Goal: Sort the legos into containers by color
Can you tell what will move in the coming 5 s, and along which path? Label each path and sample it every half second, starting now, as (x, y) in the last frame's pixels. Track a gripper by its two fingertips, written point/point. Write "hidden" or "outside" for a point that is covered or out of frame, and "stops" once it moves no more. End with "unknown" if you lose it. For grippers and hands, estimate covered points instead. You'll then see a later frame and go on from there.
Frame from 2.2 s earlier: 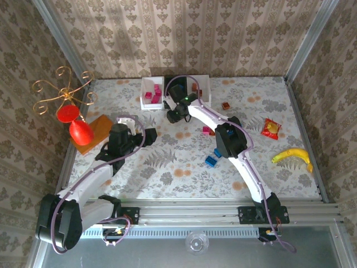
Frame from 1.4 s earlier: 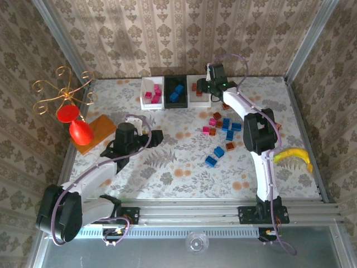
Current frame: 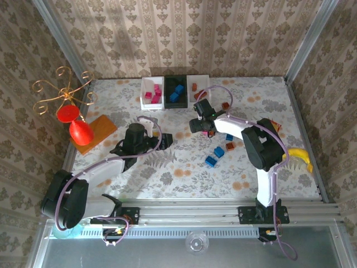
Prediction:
pink lego brick: (206, 130) hidden hidden hidden (153, 95) (150, 98) (148, 101) stops
robot's left gripper: (157, 133)/(171, 135) (157, 134)/(171, 136) (155, 133)/(170, 135) (136, 130)/(151, 128) (133, 118)/(149, 116) (134, 117)/(149, 115) (151, 125)/(166, 127) (170, 126)/(183, 130) (171, 127)/(183, 131) (170, 127)/(183, 131) (168, 128)/(180, 131)
robot's right gripper: (194, 126)/(207, 123) (196, 132)/(208, 128) (194, 137)/(202, 134) (176, 128)/(181, 126) (154, 96)/(159, 95) (152, 87)/(161, 85) (178, 102)/(191, 99) (208, 122)/(221, 121) (206, 121)/(218, 120) (199, 120)/(210, 117) (195, 120)/(204, 117)

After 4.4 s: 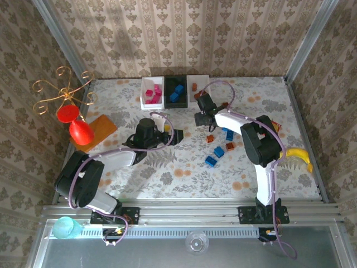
robot's left gripper: (170, 127)/(183, 131) (168, 128)/(181, 131) (159, 129)/(172, 131) (133, 126)/(147, 123) (131, 125)/(145, 122) (139, 131)/(153, 129) (168, 135)/(180, 141) (178, 134)/(189, 143) (174, 132)/(186, 140) (170, 129)/(183, 135) (169, 128)/(182, 134)
robot's right gripper: (200, 120)/(211, 118) (196, 119)/(205, 117) (194, 121)/(199, 119) (168, 108)/(173, 108) (153, 84)/(159, 83) (157, 90)/(167, 88) (198, 128)/(213, 125) (203, 142)/(215, 139) (198, 132)/(203, 131) (191, 89)/(197, 89) (195, 80)/(205, 80)

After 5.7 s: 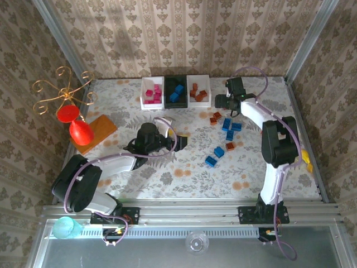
brown lego brick: (225, 106) (225, 106) (225, 106) (225, 106) hidden hidden (198, 92) stops
robot's left gripper: (176, 130)/(188, 137) (181, 131)/(192, 138) (181, 131)/(192, 138) (179, 131)/(191, 138) (175, 130)/(187, 136) (173, 128)/(186, 134) (189, 138)/(201, 147) (202, 154)/(214, 167) (208, 155)/(216, 164) (188, 141)/(195, 145) (170, 103)/(179, 104)
robot's right gripper: (219, 102)/(233, 103) (221, 105)/(232, 105) (223, 106)/(230, 106) (221, 109)/(226, 109) (197, 89)/(202, 89) (197, 79)/(206, 79) (214, 107)/(229, 108) (227, 116)/(245, 120) (229, 114)/(248, 118) (225, 114)/(243, 117) (211, 118)/(229, 117)

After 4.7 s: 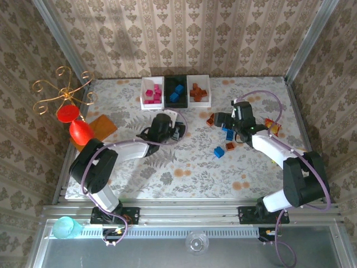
brown lego brick: (230, 146) (230, 146) (230, 146) hidden hidden (261, 123) stops
blue lego brick: (219, 152) (219, 152) (219, 152) (219, 152) hidden hidden hidden hidden hidden (177, 93) (177, 93)
robot's left gripper: (175, 123)/(184, 126) (171, 95)/(179, 97) (173, 91)/(184, 94) (167, 97)/(180, 100) (165, 119)/(178, 121) (162, 124)/(174, 126) (156, 124)/(169, 126) (149, 124)/(163, 126) (150, 127)/(164, 129) (160, 130)/(173, 133) (161, 129)/(174, 132)
robot's right gripper: (219, 116)/(237, 118) (205, 119)/(223, 118) (203, 121)/(221, 120) (205, 140)/(223, 139) (208, 154)/(222, 152) (206, 153)/(212, 151) (187, 116)/(193, 115) (178, 88)/(184, 89) (188, 87)/(200, 89) (248, 100)/(262, 106) (251, 115)/(265, 120)

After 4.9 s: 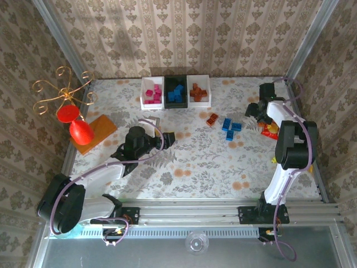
brown lego brick: (261, 123) (261, 123) (260, 123) (258, 122) hidden hidden hidden hidden (204, 93) stops
robot's left gripper: (161, 129)/(174, 132) (161, 129)/(174, 132) (161, 129)/(174, 132) (160, 129)/(173, 132) (160, 128)/(173, 131) (160, 127)/(173, 130) (159, 127)/(172, 130) (164, 130)/(177, 134) (168, 128)/(181, 133) stops
robot's right gripper: (251, 114)/(264, 119) (252, 119)/(265, 122) (253, 121)/(265, 124) (253, 122)/(260, 124) (233, 109)/(238, 109) (205, 93)/(210, 93) (194, 90)/(202, 90) (206, 105)/(218, 104) (208, 124)/(221, 123) (203, 123)/(216, 122) (197, 125)/(208, 122)

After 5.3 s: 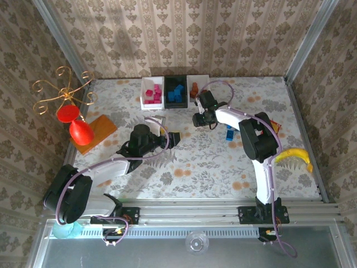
brown lego brick: hidden (213, 117) (213, 117) (213, 117) (213, 117) (211, 118) (210, 118) hidden hidden (202, 89) (202, 88)
robot's left gripper: (167, 128)/(180, 132) (166, 127)/(178, 131) (174, 116)/(186, 120) (174, 121)/(186, 125) (177, 121)/(189, 126) (175, 124)/(187, 128) (175, 123)/(187, 127) (174, 124)/(186, 128) (172, 122)/(184, 127) (171, 124)/(183, 128) (178, 128)/(191, 134)
robot's right gripper: (197, 122)/(204, 120) (197, 111)/(202, 110) (197, 85)/(203, 85) (204, 84)/(215, 85) (211, 109)/(224, 109) (206, 117)/(217, 115) (206, 119)/(212, 118) (199, 93)/(204, 93) (198, 76)/(206, 77) (205, 86)/(218, 88) (225, 113)/(239, 116)

